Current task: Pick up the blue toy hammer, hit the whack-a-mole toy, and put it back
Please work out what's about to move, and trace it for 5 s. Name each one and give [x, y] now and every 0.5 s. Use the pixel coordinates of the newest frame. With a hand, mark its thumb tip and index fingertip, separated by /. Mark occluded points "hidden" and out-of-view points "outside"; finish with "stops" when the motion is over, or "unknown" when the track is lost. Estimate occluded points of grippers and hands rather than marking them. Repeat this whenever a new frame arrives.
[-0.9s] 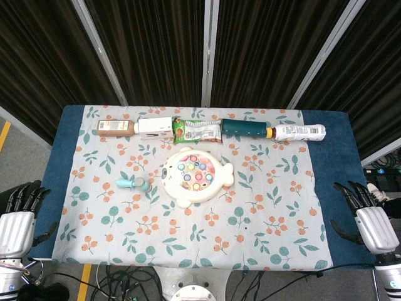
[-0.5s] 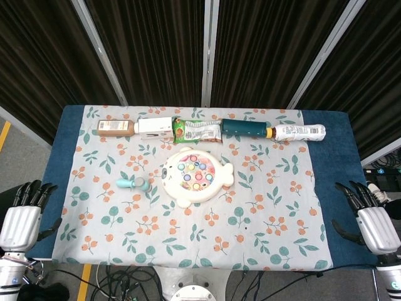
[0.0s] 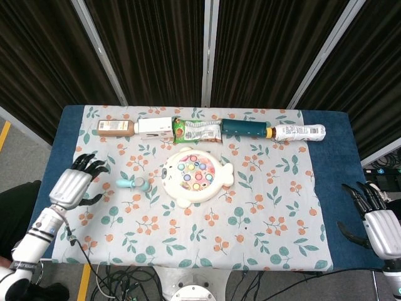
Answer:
blue toy hammer: [135, 184] [135, 184] [135, 184] [135, 184] [135, 184] [135, 184] [135, 183] [136, 180] [145, 179] [168, 178] [175, 173]
left robot hand: [101, 195]/[108, 171] [121, 186]/[127, 170] [132, 189]/[138, 174] [135, 189]/[140, 175] [137, 189]/[141, 176] [138, 189]/[141, 177] [138, 188]/[141, 176] [139, 186]/[142, 173] [148, 185]/[153, 172] [169, 183]/[175, 171] [175, 177]/[183, 164]

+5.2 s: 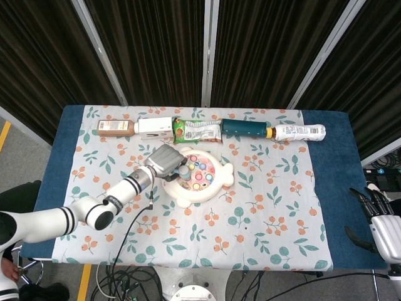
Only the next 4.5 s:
blue toy hammer: [179, 171] [185, 171] [194, 171] [192, 171] [162, 172] [134, 176] [133, 178] stops
left robot hand: [178, 175]/[186, 162] [185, 176]/[194, 162] [192, 176]/[201, 163] [190, 176]/[199, 162] [163, 177]/[169, 163] [137, 182]/[141, 169] [137, 184]/[141, 171] [136, 186]/[142, 172] [126, 184]/[133, 161] [76, 193]/[74, 163]
right robot hand: [345, 226]/[350, 188] [348, 227]/[352, 189] [350, 228]/[355, 189] [352, 228]/[358, 190] [347, 227]/[352, 189] [344, 226]/[348, 188] [344, 226]/[348, 188] [344, 227]/[348, 189] [344, 225]/[349, 187] [345, 221]/[350, 183]

